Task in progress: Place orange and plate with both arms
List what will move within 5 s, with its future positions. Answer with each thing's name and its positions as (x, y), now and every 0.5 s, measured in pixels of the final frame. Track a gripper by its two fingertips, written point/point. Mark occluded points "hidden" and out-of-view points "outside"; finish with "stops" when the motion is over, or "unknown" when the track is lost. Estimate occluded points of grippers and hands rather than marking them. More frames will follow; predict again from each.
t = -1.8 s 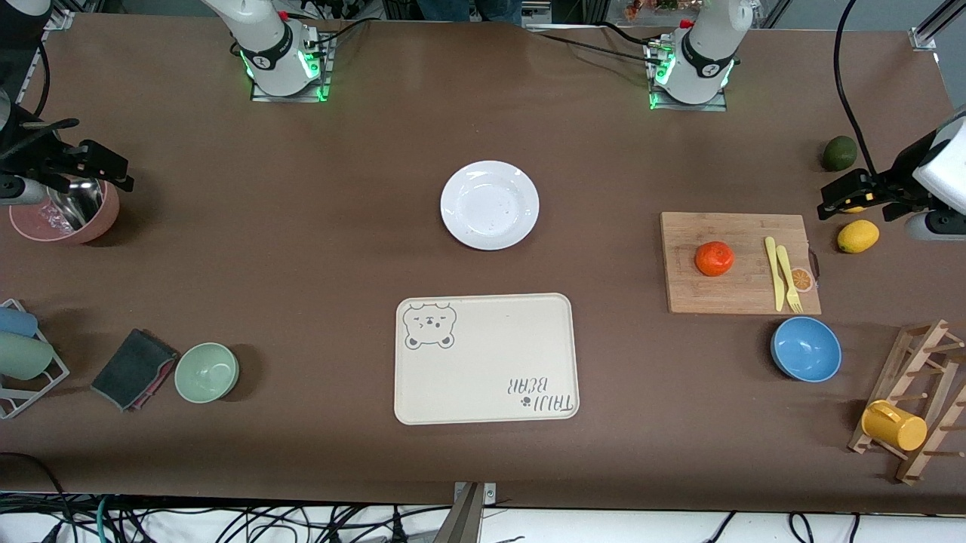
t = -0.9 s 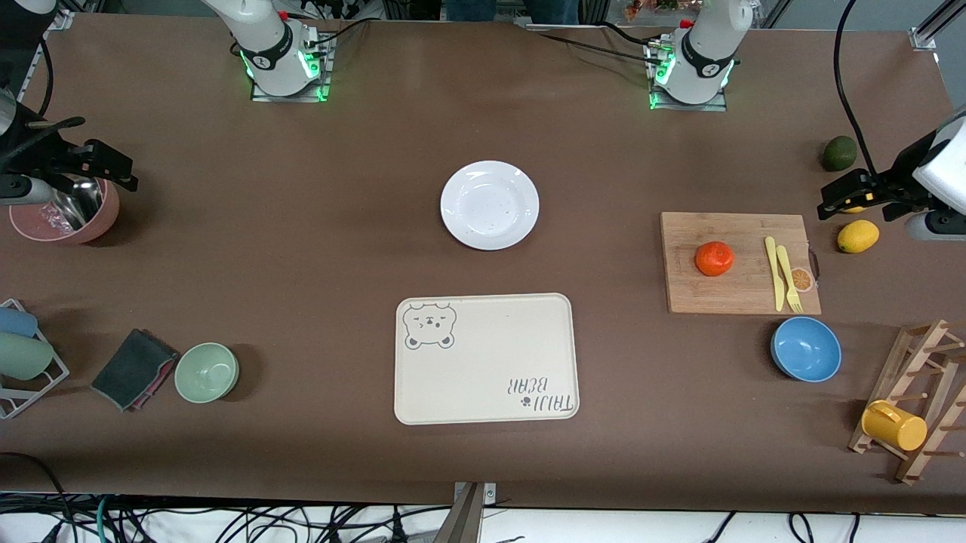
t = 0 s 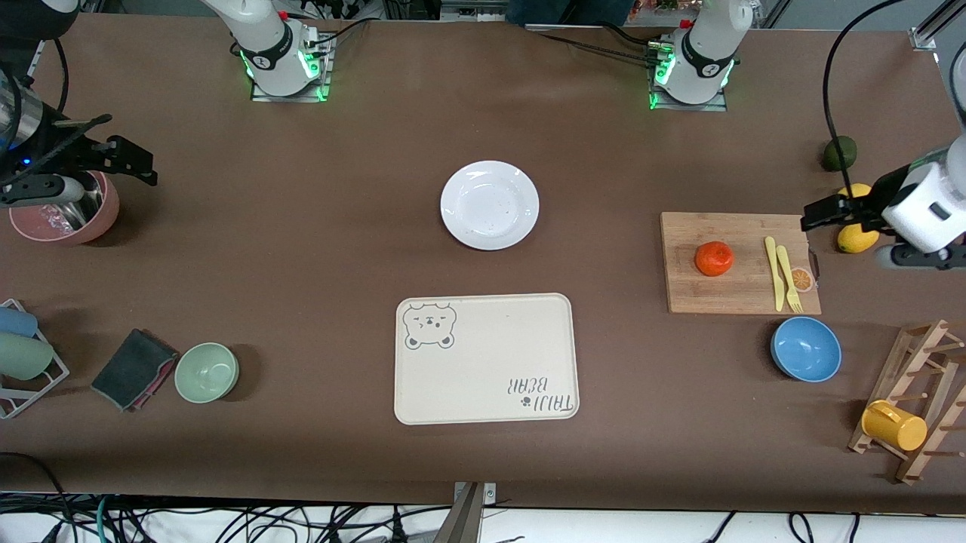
orange: (714, 258) (714, 258) (714, 258) (714, 258) (714, 258) (714, 258) (714, 258) (716, 259) (697, 253) (634, 231) (537, 196)
robot's left gripper: (804, 225)/(860, 226) (769, 240)/(819, 243) (722, 266)/(767, 271) (708, 266)/(750, 270) (702, 262)/(741, 264) (700, 258)/(738, 261) (697, 258)/(733, 260) (698, 259)/(726, 260) (696, 258)/(725, 259) (624, 237)/(654, 233) (524, 201)/(554, 192)

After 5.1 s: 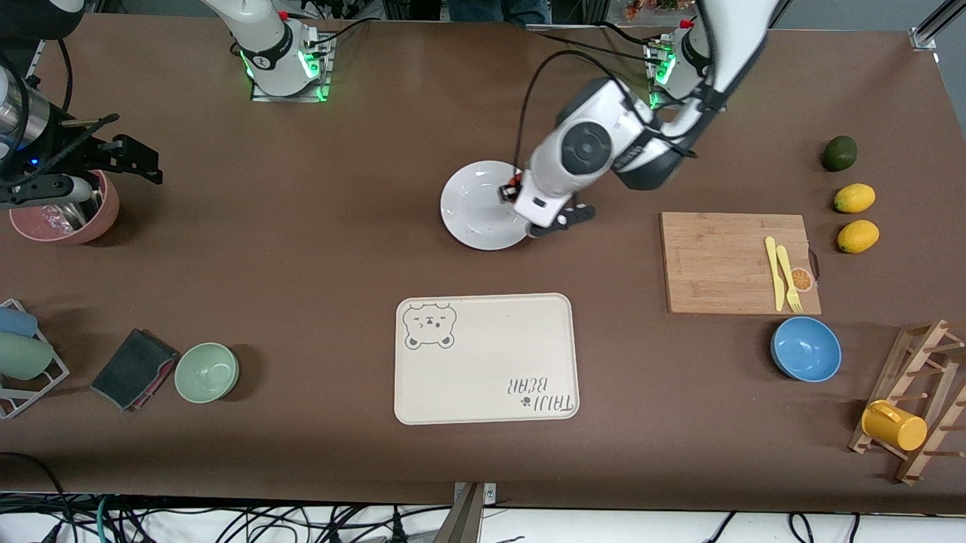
orange: (521, 190) (489, 195) (491, 200) (494, 206) stops
robot's left gripper: (510, 196)/(539, 187) (475, 199)/(501, 187) (480, 210)/(508, 196) (487, 221)/(522, 201) (609, 261)/(654, 249) (732, 299)/(778, 292) (813, 301)/(862, 292) (817, 282)/(870, 274) (832, 223)/(891, 216) (832, 198)/(893, 192) (823, 198)/(882, 194)
robot's right gripper: (99, 183)/(157, 178) (99, 183)/(157, 178) (99, 183)/(157, 178) (99, 183)/(157, 178) (99, 183)/(157, 178) (99, 183)/(157, 178) (99, 183)/(157, 178) (99, 183)/(157, 178) (112, 185)/(168, 179) (253, 197)/(293, 184) (372, 218)/(397, 209)

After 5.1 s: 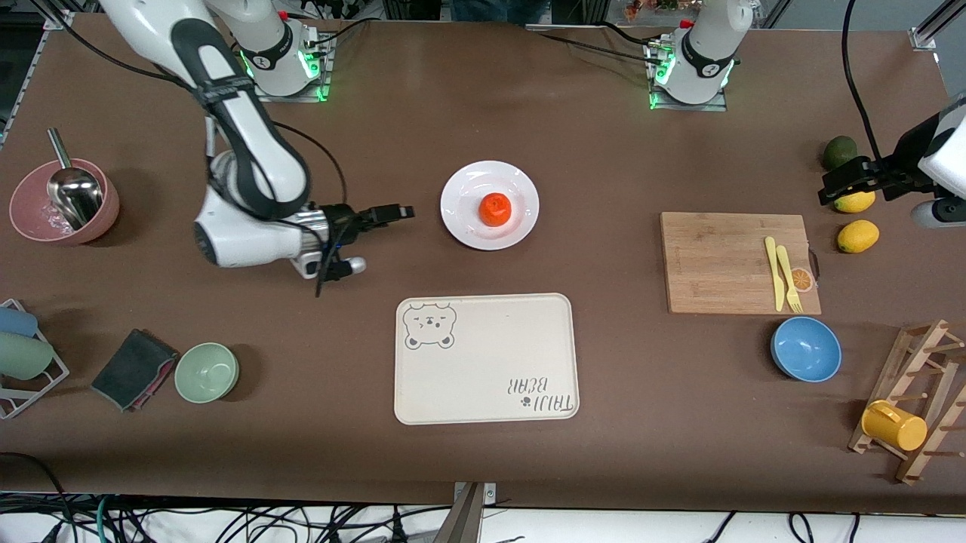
orange: (495, 210) (495, 210) (497, 209) (500, 208) (497, 231) (488, 281) (480, 331) (482, 352) (488, 359) stops
white plate: (489, 205) (489, 205) (491, 204) (495, 204) (492, 227) (483, 276) (474, 326) (476, 345) (482, 351) stops
robot's left gripper: (823, 198)/(882, 194) (826, 199)/(886, 195) (828, 201)/(888, 197) (837, 207)/(896, 202) stops
robot's right gripper: (386, 220)/(411, 212) (417, 221)/(440, 207) (439, 217)/(458, 206) (450, 213)/(455, 210) (456, 211)/(457, 210) (441, 236)/(442, 235) (422, 314)/(423, 313) (437, 345)/(438, 345) (419, 347)/(433, 338) (312, 347)/(350, 319) (129, 274)/(185, 250)

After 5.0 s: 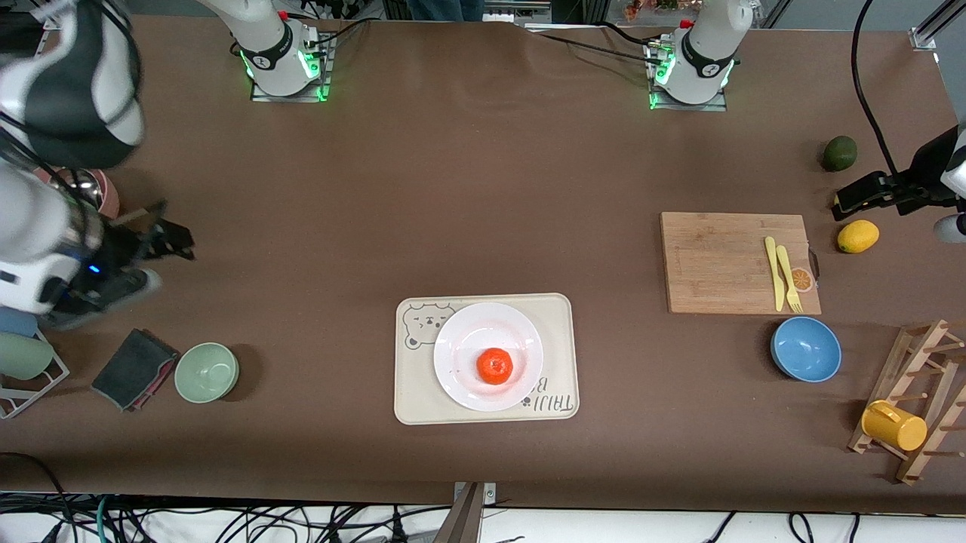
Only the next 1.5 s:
robot's right gripper: (129, 274)/(185, 250) (111, 210)/(164, 191) (73, 177)/(133, 166) (83, 171)/(142, 165)

